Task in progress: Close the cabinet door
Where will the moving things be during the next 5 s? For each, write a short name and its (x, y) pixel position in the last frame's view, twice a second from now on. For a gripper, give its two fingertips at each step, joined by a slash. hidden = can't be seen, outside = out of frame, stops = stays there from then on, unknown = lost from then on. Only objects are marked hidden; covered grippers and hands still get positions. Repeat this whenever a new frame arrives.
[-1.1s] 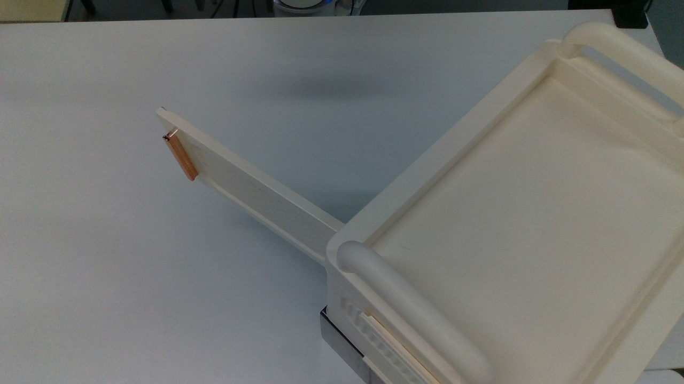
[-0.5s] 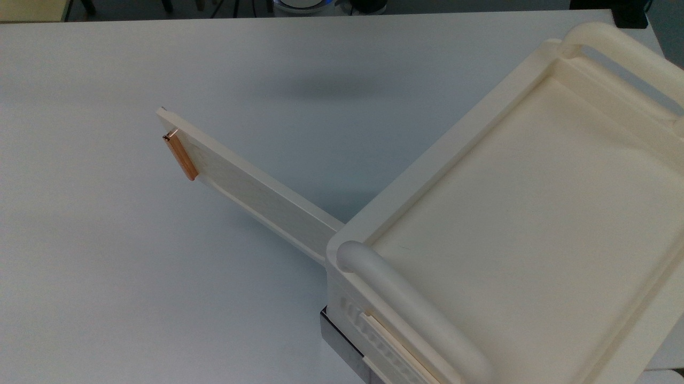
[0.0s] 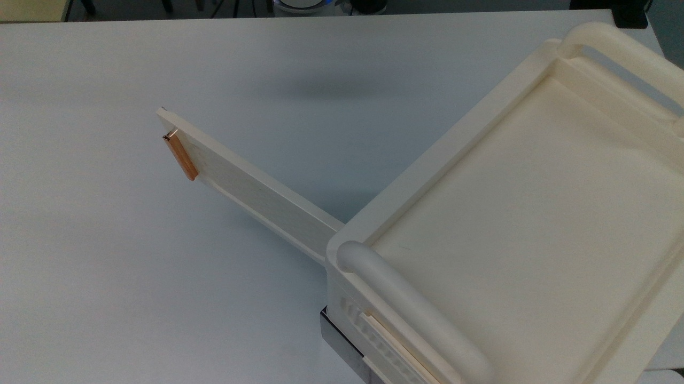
cream cabinet door with copper handle: (254, 191) (254, 191) (254, 191) (254, 191) (254, 191) (254, 191) (257, 190) (272, 182) (311, 164) (363, 146) (397, 147)
gripper: (208, 10)/(271, 11) (208, 12)/(271, 12) (225, 34)/(257, 35) (192, 67)/(193, 67) (128, 88)/(128, 89) (117, 130)/(117, 130) (142, 138)/(142, 138) (192, 140)/(193, 140) (265, 119)/(265, 119) (336, 114)/(337, 114) (402, 127)/(402, 127)

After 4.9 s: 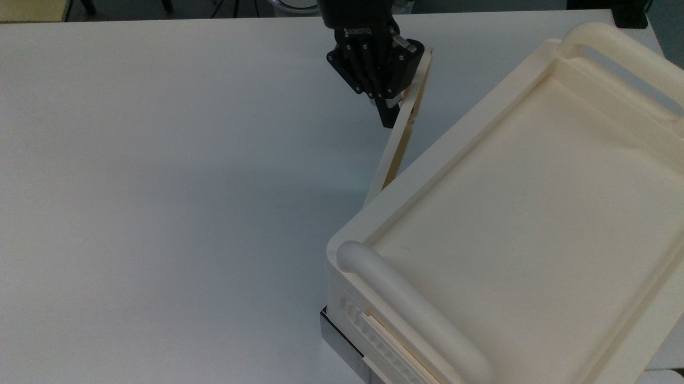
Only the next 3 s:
gripper: (393, 125)/(393, 125) (447, 143)/(448, 143) (446, 150)/(447, 150) (372, 102)/(373, 103) (293, 37)/(302, 39) outside/(279, 3) (205, 4)/(268, 12)

